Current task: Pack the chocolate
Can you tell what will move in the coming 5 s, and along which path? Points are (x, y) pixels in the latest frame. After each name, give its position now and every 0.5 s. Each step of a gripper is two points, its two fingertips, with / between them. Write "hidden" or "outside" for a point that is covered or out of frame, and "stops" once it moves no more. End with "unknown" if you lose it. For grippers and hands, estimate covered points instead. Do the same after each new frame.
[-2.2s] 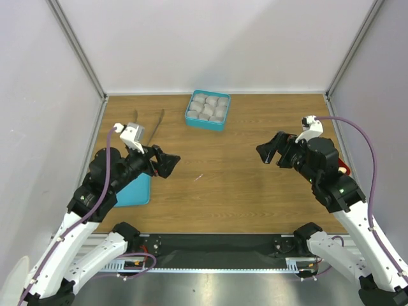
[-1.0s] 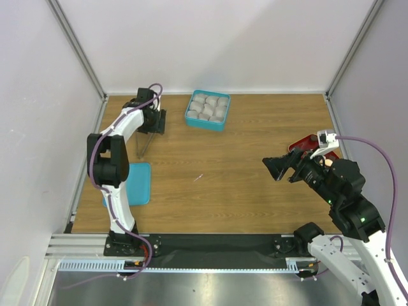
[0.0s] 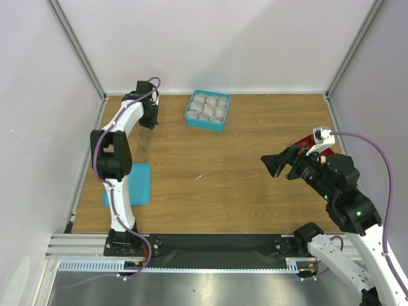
metal tongs: (145, 127) (183, 150) (212, 175) (225, 179) (234, 182) (234, 182) (234, 182) (234, 182) (234, 182) (234, 182) (235, 175)
robot's left gripper: (153, 128)/(153, 128) (198, 151)/(198, 151) (224, 180)/(224, 180) (237, 181)/(237, 181) (240, 184)/(246, 186) (203, 140)/(223, 141) (176, 161)/(195, 167) (173, 163)/(192, 171) stops
robot's right gripper: (262, 156)/(281, 154) (271, 158)/(292, 159) (275, 165)/(295, 166) (279, 167)/(300, 170) (278, 169)/(299, 172) (267, 174)/(287, 183) (232, 186)/(253, 190) (224, 185)/(245, 188) stops

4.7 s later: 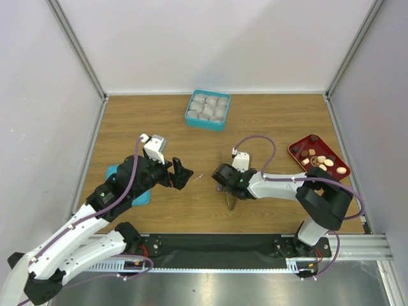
metal tongs: (234, 182) (237, 168) (248, 154) (285, 146) (306, 148) (308, 157) (308, 160) (307, 163) (307, 164) (307, 162) (301, 144)
cream chocolate piece: (305, 161) hidden hidden (305, 161) (305, 161) hidden hidden hidden hidden (305, 157) (296, 134)
robot's right gripper: (224, 184)/(244, 186) (227, 187)/(243, 187) (239, 157)/(254, 157) (286, 145)/(298, 148) (302, 151)/(311, 154) (304, 162)/(313, 166) (303, 168)/(311, 173) (302, 168)/(309, 172) (303, 169)/(309, 172) (304, 168)/(309, 171) (306, 152)/(312, 155)

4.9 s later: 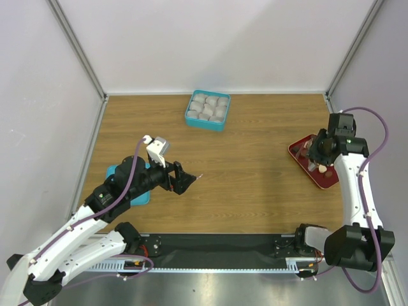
metal tongs: (310, 153) (267, 114) (237, 103) (234, 105) (235, 107) (237, 107) (255, 109) (302, 142) (303, 158) stops
cream chocolate piece: (307, 145) (254, 98) (228, 89) (226, 93) (227, 96) (224, 103) stops
robot's left gripper: (177, 167)/(195, 176) (165, 163)/(186, 172) (164, 163)/(185, 172) (164, 163)/(184, 172) (163, 163)/(184, 172) (163, 162)/(184, 171) (163, 163)/(184, 172) (167, 164)/(187, 174) stops
robot's right gripper: (308, 156)/(313, 159) (258, 114)/(262, 115) (233, 106)/(237, 106) (232, 110)/(237, 110) (233, 112)/(238, 112) (232, 112)/(239, 111) (253, 107)/(261, 108) (302, 139)/(311, 144) (301, 167)/(310, 172) (299, 165)/(309, 170) (298, 162)/(307, 168)

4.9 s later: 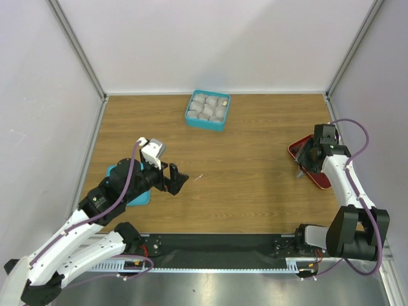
metal tongs: (302, 159) (302, 159) (303, 158) (300, 144) (240, 113) (222, 109) (220, 110) (219, 107) (252, 104) (296, 146) (298, 156)
brown chocolate piece: hidden hidden hidden hidden (220, 92) (216, 97) hidden hidden (215, 104) stops
robot's right gripper: (298, 163)/(308, 168) (298, 161)/(306, 166) (300, 163)/(307, 167) (296, 145)/(302, 149) (232, 111)/(238, 112) (218, 112)/(224, 112) (216, 114)/(223, 113) (216, 111)/(225, 109) (244, 106)/(254, 106) (296, 149)/(306, 152) (294, 163)/(303, 167)

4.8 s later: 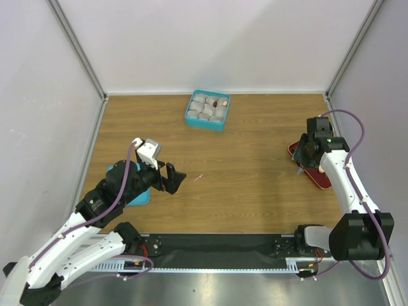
metal tongs: (298, 156) (296, 156) (296, 157) (295, 159) (295, 160) (295, 161) (297, 157) (287, 143) (240, 115) (214, 103) (209, 104)
robot's right gripper: (295, 161)/(304, 165) (293, 159)/(302, 163) (292, 160)/(300, 164) (295, 159)/(304, 164) (293, 161)/(302, 165) (294, 163)/(301, 167) (296, 161)/(302, 164) (290, 143)/(296, 145) (236, 119)/(243, 120) (210, 105)/(216, 105) (207, 109)/(213, 108)

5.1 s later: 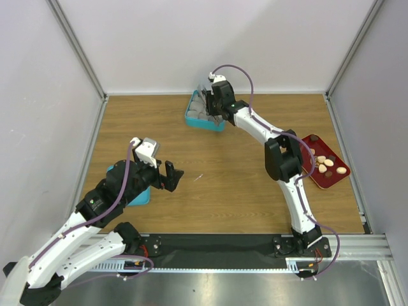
metal tongs: (209, 105) (210, 103) (233, 102) (305, 133) (314, 152) (313, 153) (312, 153) (310, 155) (307, 157) stops
robot's right gripper: (207, 110)/(213, 109) (207, 111)/(213, 110) (217, 105)/(224, 104) (300, 132)/(310, 135) (309, 160)/(318, 164) (308, 155)/(317, 160) (308, 158)/(316, 164) (307, 158)/(315, 163) (304, 161)/(313, 166) stops

